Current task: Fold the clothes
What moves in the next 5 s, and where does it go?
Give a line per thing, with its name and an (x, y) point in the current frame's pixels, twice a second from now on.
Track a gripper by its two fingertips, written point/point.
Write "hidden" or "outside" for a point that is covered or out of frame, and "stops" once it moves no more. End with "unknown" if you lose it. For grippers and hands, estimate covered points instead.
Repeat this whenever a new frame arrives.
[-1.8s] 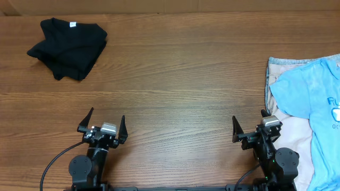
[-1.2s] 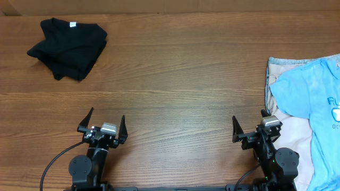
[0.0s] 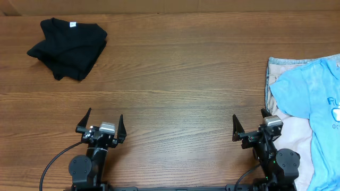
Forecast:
robot's left gripper: (90, 109)/(120, 115) (94, 104)/(126, 114) (82, 87)/(117, 99) (93, 78)/(122, 86) (99, 80)/(126, 87) (99, 80)/(126, 87) (99, 80)/(126, 87) (99, 80)/(126, 87) (99, 80)/(126, 87) (99, 80)/(126, 87) (102, 81)/(127, 87)
robot's right gripper: (234, 117)/(261, 110) (234, 118)/(261, 110) (232, 105)/(257, 106) (259, 76)/(281, 89) (276, 93)/(291, 106) (275, 99)/(282, 104) (287, 100)/(287, 100) (298, 83)/(298, 84) (293, 81)/(297, 85) (281, 75)/(293, 84) (272, 95)/(277, 97)

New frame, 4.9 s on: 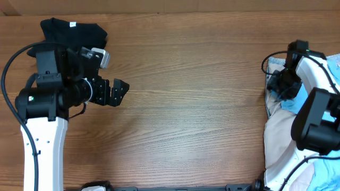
light blue printed t-shirt: (321, 114) (321, 114) (321, 111) (322, 109) (278, 117) (240, 133) (230, 138) (229, 138) (229, 137) (229, 136) (209, 129)
robot's left gripper: (101, 80)/(127, 86) (103, 86)/(128, 90) (96, 81)/(125, 88) (87, 74)/(119, 82) (27, 53)/(75, 54) (23, 50)/(73, 51) (108, 43)/(138, 56) (179, 72)/(197, 86) (201, 89)/(202, 89) (206, 96)/(206, 96) (174, 83)/(174, 83)
robot's right gripper: (271, 92)/(280, 97) (271, 94)/(279, 97) (287, 93)/(287, 93) (296, 65)/(296, 65) (176, 59)/(176, 59) (109, 131)/(123, 113) (199, 46)/(224, 45) (252, 40)/(278, 50) (252, 46)/(279, 56) (252, 51)/(279, 61) (253, 56)/(280, 66)

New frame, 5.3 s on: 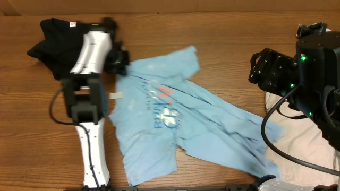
light blue printed t-shirt: (178, 118) (178, 119) (178, 119) (175, 114) (174, 114) (174, 114) (178, 110) (181, 108) (181, 108) (181, 108) (159, 98)
robot's left gripper: (126, 74)/(127, 73) (145, 65)/(148, 65) (166, 71)/(166, 71) (131, 45)/(131, 45) (132, 38)/(136, 38) (127, 25)/(134, 25) (132, 23)/(140, 23) (131, 24)/(143, 25) (169, 68)/(169, 68) (162, 87)/(163, 87) (127, 71)/(128, 70)
robot's right gripper: (253, 58)/(280, 68) (249, 57)/(279, 68) (233, 57)/(261, 67) (223, 67)/(250, 78) (226, 89)/(230, 91) (225, 108)/(228, 109) (230, 80)/(232, 81) (254, 46)/(259, 49) (246, 57)/(252, 60) (241, 76)/(247, 79) (230, 93)/(237, 96)

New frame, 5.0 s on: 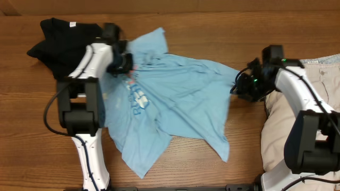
light blue printed t-shirt: (159, 98) (156, 98) (159, 97) (161, 97) (161, 97) (168, 91) (170, 89) (170, 87) (169, 83) stops
robot's left gripper: (127, 71)/(128, 70) (127, 47)/(131, 47) (122, 46)/(131, 46) (134, 61)/(144, 61) (139, 59)/(151, 60) (138, 61)/(152, 63) (139, 68)/(141, 68) (134, 97)/(134, 97) (124, 82)/(124, 82) (126, 59)/(127, 59) (120, 69)/(126, 68)
robot's right gripper: (230, 93)/(237, 96) (216, 102)/(216, 102) (245, 71)/(245, 71) (241, 56)/(241, 56) (216, 93)/(216, 93) (238, 66)/(238, 66) (247, 42)/(250, 44) (251, 52)/(255, 54) (233, 87)/(236, 88) (237, 102)/(241, 104) (233, 105)/(247, 110)

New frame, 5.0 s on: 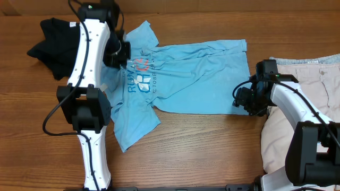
light blue printed t-shirt: (169, 81) (168, 81) (163, 83) (160, 87) (166, 93) (167, 93) (165, 93) (161, 93) (164, 92) (165, 93) (166, 94)
robot's left gripper: (120, 69)/(126, 68) (127, 90)/(127, 90) (106, 98)/(106, 98) (104, 76)/(106, 76) (110, 70)/(117, 69) (122, 97)/(123, 97) (105, 96)/(105, 96) (103, 94)/(108, 93) (110, 91)/(112, 91) (135, 64)/(135, 64) (147, 72)/(150, 73)
robot's right gripper: (233, 105)/(247, 110) (237, 105)/(243, 108) (231, 100)/(238, 103) (219, 110)/(220, 110) (248, 126)/(249, 126) (246, 98)/(247, 98) (231, 105)/(233, 105) (232, 125)/(233, 125) (250, 122)/(251, 123) (234, 93)/(236, 94) (231, 104)/(231, 105)

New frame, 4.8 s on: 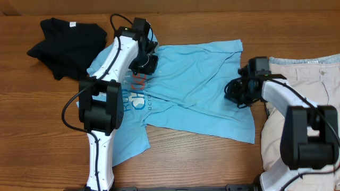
light blue printed t-shirt: (165, 93) (169, 97) (172, 98) (171, 95) (171, 96) (171, 96) (172, 92) (172, 91) (171, 91) (170, 91) (168, 92)
robot's left gripper: (148, 73)/(150, 73) (147, 66)/(152, 68) (152, 61)/(152, 61) (142, 24)/(143, 24) (162, 72)/(162, 72) (166, 82)/(166, 82) (162, 59)/(162, 59) (140, 64)/(141, 64) (129, 85)/(131, 85) (128, 93)/(129, 93) (118, 92)/(118, 92)
robot's right gripper: (225, 96)/(226, 97) (241, 113)/(241, 113) (248, 123)/(248, 123) (249, 125)/(249, 125) (249, 122)/(249, 122) (249, 122)/(249, 122) (247, 121)/(247, 121) (240, 96)/(241, 96) (227, 122)/(235, 126) (226, 135)/(231, 138) (244, 139)/(244, 139)

